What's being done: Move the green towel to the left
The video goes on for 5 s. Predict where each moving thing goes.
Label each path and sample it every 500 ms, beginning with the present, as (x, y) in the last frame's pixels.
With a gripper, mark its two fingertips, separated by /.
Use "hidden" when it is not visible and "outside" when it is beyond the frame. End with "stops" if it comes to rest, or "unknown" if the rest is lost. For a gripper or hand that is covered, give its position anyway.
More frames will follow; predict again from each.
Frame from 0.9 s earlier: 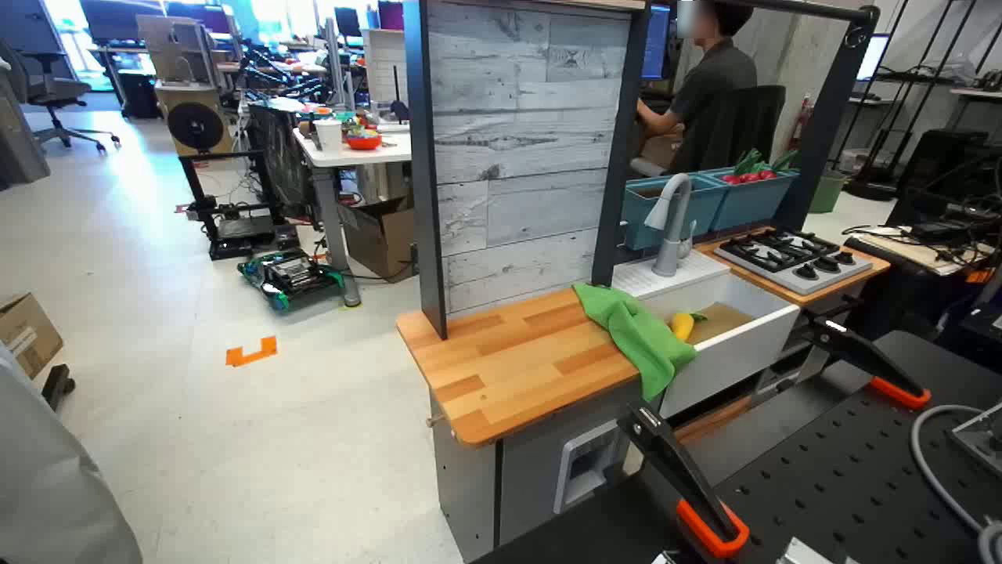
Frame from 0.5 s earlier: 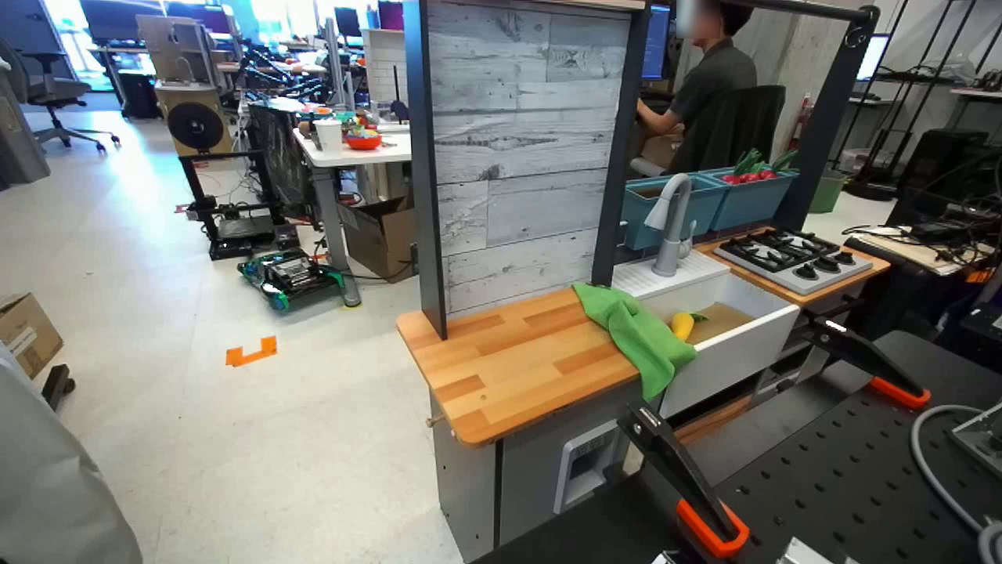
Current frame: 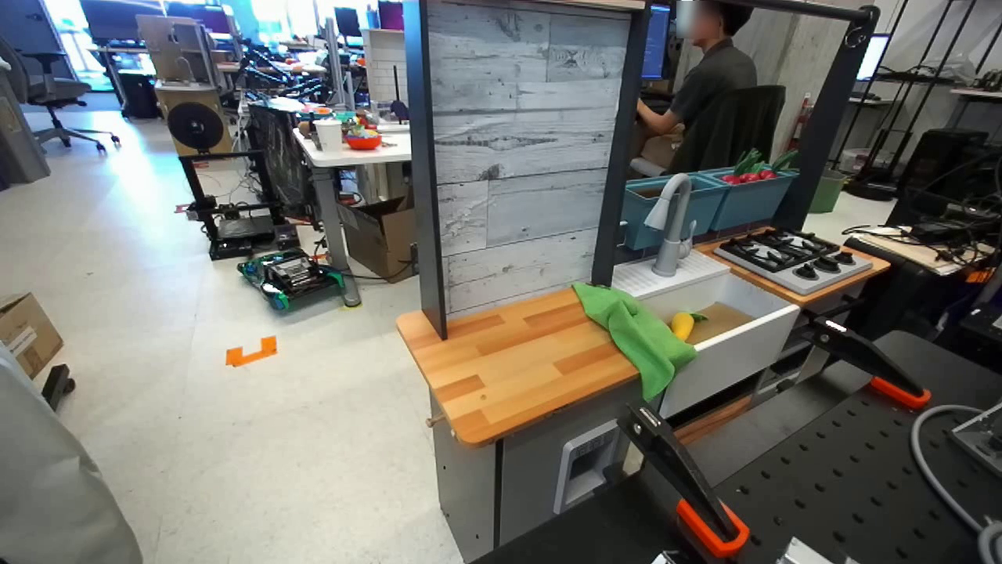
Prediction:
gripper: outside outside outside (795, 72)/(738, 81) (747, 156)/(700, 161) (715, 216)/(671, 220) (695, 261)/(653, 264) (678, 302)/(635, 305) (670, 326)/(627, 333) (658, 330)/(617, 341) (651, 326)/(611, 341)

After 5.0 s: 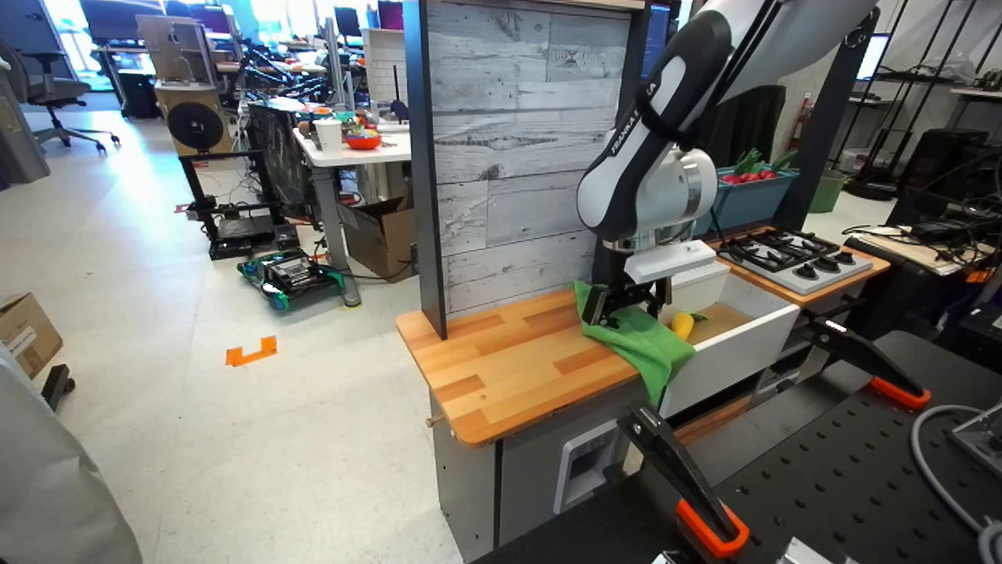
green towel: (637, 335) (634, 335) (632, 335) (630, 335) (624, 338) (614, 342) (604, 346) (588, 351) (567, 361) (547, 367) (532, 368)
gripper: (651, 326)/(611, 341) (647, 322)/(608, 338) (636, 308)/(597, 322) (635, 317)/(595, 332) (632, 319)/(592, 334) (620, 323)/(581, 340) (600, 334)/(561, 352) (577, 341)/(539, 364) (552, 348)/(514, 374) (533, 352)/(494, 379) (525, 344)/(485, 371)

